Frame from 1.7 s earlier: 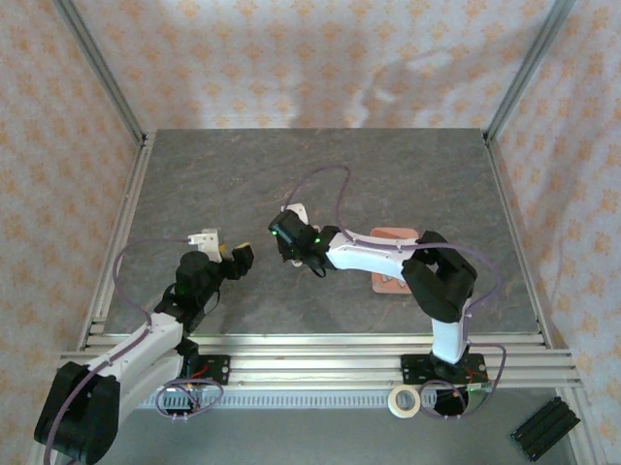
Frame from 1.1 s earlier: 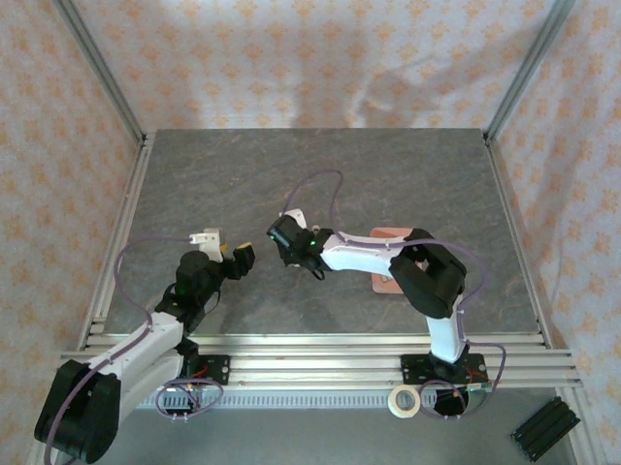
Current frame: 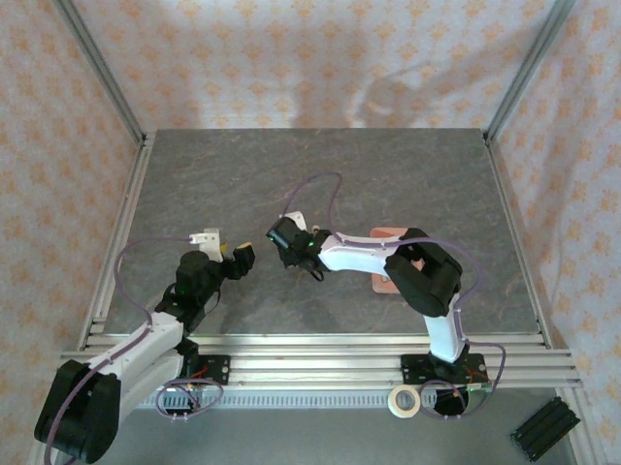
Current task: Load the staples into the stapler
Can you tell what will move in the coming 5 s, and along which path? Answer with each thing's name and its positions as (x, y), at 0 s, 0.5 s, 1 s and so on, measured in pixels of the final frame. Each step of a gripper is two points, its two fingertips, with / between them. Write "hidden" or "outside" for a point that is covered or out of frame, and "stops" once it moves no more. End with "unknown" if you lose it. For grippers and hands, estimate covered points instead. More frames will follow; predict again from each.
robot's left gripper: (226, 243)/(249, 244) (226, 243)/(249, 244) (225, 242)/(248, 243) (225, 242)/(248, 243) (225, 242)/(248, 243) (225, 242)/(248, 243) (226, 242)/(248, 243) (233, 246)/(254, 249) (235, 246)/(256, 250) (241, 247)/(262, 252) (241, 247)/(262, 252)
robot's right gripper: (293, 249)/(296, 248) (293, 248)/(296, 247) (292, 246)/(296, 246) (292, 246)/(295, 246) (292, 247)/(295, 246) (296, 250)/(299, 250) (297, 245)/(300, 244) (324, 274)/(328, 274) (332, 288)/(341, 288) (333, 285)/(342, 286) (333, 291)/(342, 292)

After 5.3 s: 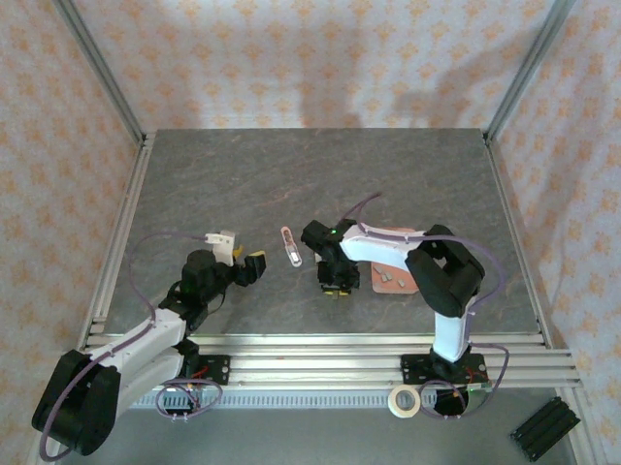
strip of staples: (336, 294) (332, 285) (318, 273) (296, 259) stops
robot's right gripper: (333, 291)/(340, 292) (334, 290)/(338, 291) (317, 254)/(322, 254) (294, 249)/(298, 248) (293, 250)/(297, 249) (294, 251)/(298, 250) (294, 250)/(297, 249) (292, 249)/(296, 248) (293, 248)/(296, 247) (292, 246)/(296, 245) (290, 244)/(294, 243)

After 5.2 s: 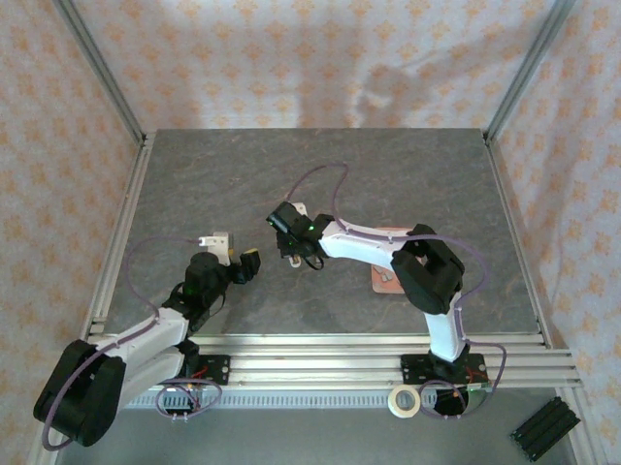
robot's right gripper: (290, 243)/(293, 243) (290, 242)/(293, 241) (290, 242)/(294, 241) (290, 246)/(294, 246) (292, 248)/(296, 248) (293, 250)/(297, 249) (293, 252)/(297, 251) (295, 255)/(298, 254) (297, 253)/(300, 252) (300, 251)/(303, 250) (302, 254)/(305, 254)

